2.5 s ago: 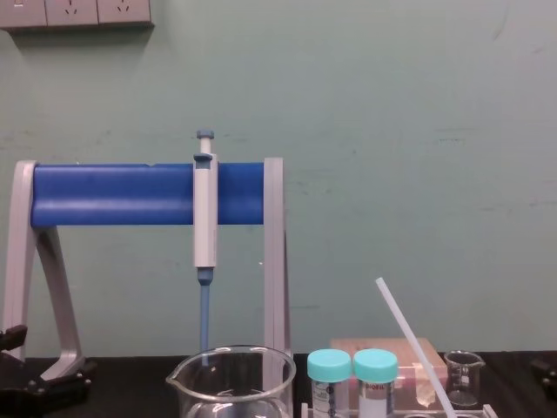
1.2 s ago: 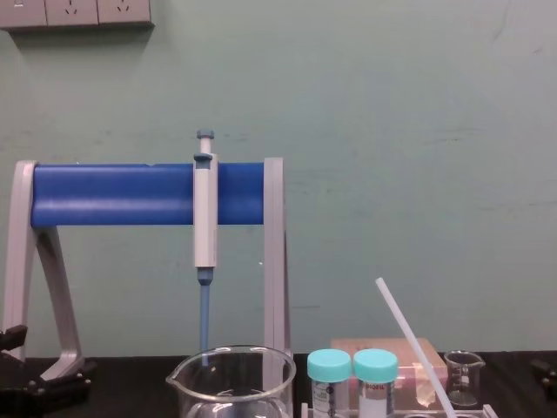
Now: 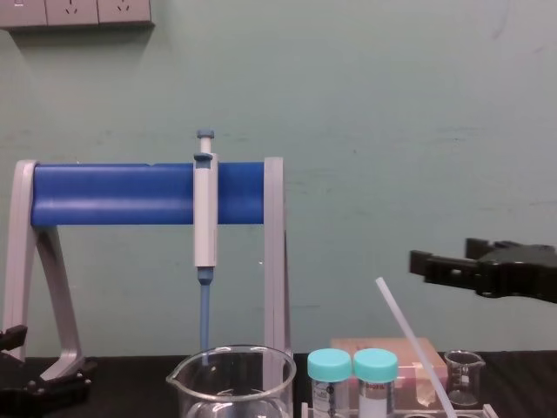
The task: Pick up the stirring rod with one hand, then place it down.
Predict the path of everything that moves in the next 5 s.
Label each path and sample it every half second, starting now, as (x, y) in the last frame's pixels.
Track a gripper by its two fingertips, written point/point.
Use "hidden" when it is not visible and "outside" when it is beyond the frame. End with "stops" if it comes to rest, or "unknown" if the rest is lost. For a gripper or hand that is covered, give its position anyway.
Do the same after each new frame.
white stirring rod: (435, 386) (435, 386) (435, 386) (435, 386) (435, 386) (440, 385) (444, 382) (442, 366) (448, 315) (464, 216) (478, 195)
right gripper: (414, 262)/(469, 248) (371, 288)/(421, 266) (366, 313)/(416, 286) (369, 328)/(419, 301) (372, 328)/(417, 304) (384, 323)/(411, 308) (396, 314)/(407, 308) (399, 296)/(410, 291) (411, 242)/(423, 239) (436, 141)/(449, 139) (452, 118)/(465, 117)

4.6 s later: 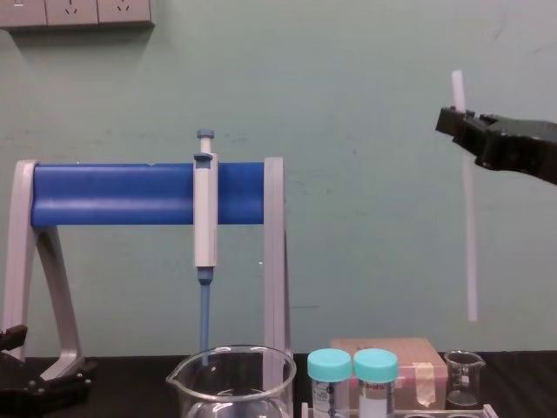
white stirring rod: (467, 196) (480, 196) (484, 199) (483, 200) (480, 200) (476, 202) (474, 205) (473, 208) (471, 215) (460, 269) (451, 305)
right gripper: (441, 120)/(454, 118) (453, 119)/(466, 118) (457, 123)/(470, 121) (455, 124)/(468, 121) (452, 124)/(465, 121) (447, 126)/(460, 123) (445, 129)/(458, 126) (444, 132)/(457, 129) (441, 138)/(454, 135) (427, 192)/(439, 189) (417, 228)/(429, 225)

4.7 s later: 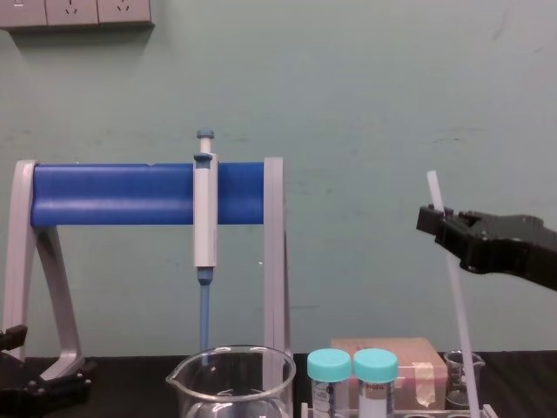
white stirring rod: (456, 296) (448, 311) (445, 335) (446, 360) (448, 372) (443, 376) (438, 381) (435, 386) stops
right gripper: (421, 219)/(433, 216) (414, 234)/(427, 230) (411, 257)/(423, 254) (410, 284)/(422, 280) (410, 297)/(422, 293) (402, 299)/(424, 292) (393, 297)/(433, 285) (401, 295)/(456, 280) (460, 302)/(519, 291) (495, 304)/(555, 297) (494, 302)/(555, 294)

